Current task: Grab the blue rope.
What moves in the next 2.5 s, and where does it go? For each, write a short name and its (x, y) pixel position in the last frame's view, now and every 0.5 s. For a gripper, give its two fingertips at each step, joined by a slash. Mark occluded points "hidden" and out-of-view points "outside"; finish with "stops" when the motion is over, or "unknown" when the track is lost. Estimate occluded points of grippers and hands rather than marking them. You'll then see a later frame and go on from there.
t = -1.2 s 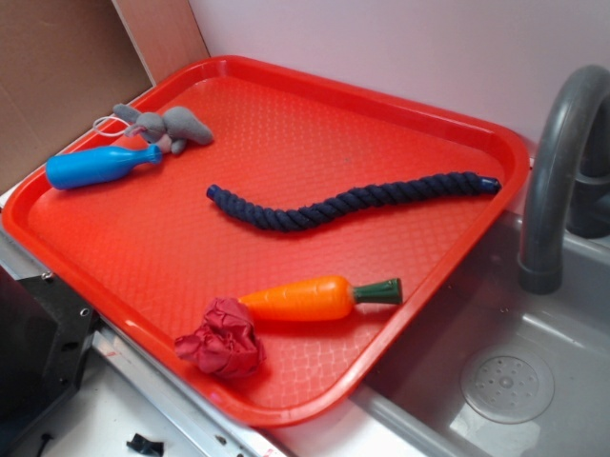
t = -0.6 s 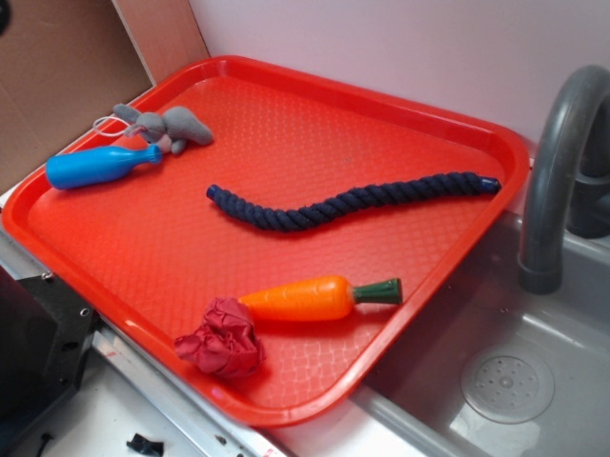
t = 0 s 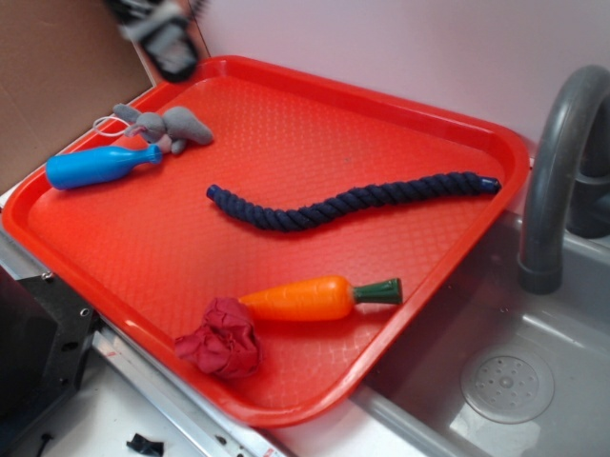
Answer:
dark blue rope: (347, 202) (347, 202) (347, 202) (347, 204) (330, 173) (201, 50)
robot's right gripper: (175, 28)/(197, 61) (313, 119)/(333, 156) (358, 183)/(374, 226) (374, 202)/(383, 232) (341, 180)/(349, 199) (224, 50)/(236, 62)

